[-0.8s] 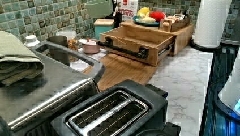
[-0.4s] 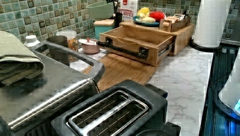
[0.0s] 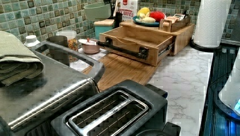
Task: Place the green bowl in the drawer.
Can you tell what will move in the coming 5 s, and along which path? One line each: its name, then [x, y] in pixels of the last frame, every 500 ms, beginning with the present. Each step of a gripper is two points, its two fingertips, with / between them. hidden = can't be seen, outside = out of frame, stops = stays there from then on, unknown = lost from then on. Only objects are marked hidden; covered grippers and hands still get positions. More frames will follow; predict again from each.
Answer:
green bowl: [98, 12] [106, 14] [116, 15] [127, 13] [124, 11] [129, 22] [133, 32] [136, 37] [138, 39] [139, 42] [140, 43]
black robot gripper: [109, 9]/[112, 9] [117, 13]/[120, 14] [126, 15]/[128, 17] [135, 14]/[137, 15] [130, 13]/[133, 15] [135, 25]/[137, 27] [139, 35]/[142, 38] [141, 40]/[146, 42] [141, 41]/[150, 44] [141, 43]/[154, 46] [141, 43]/[154, 47]

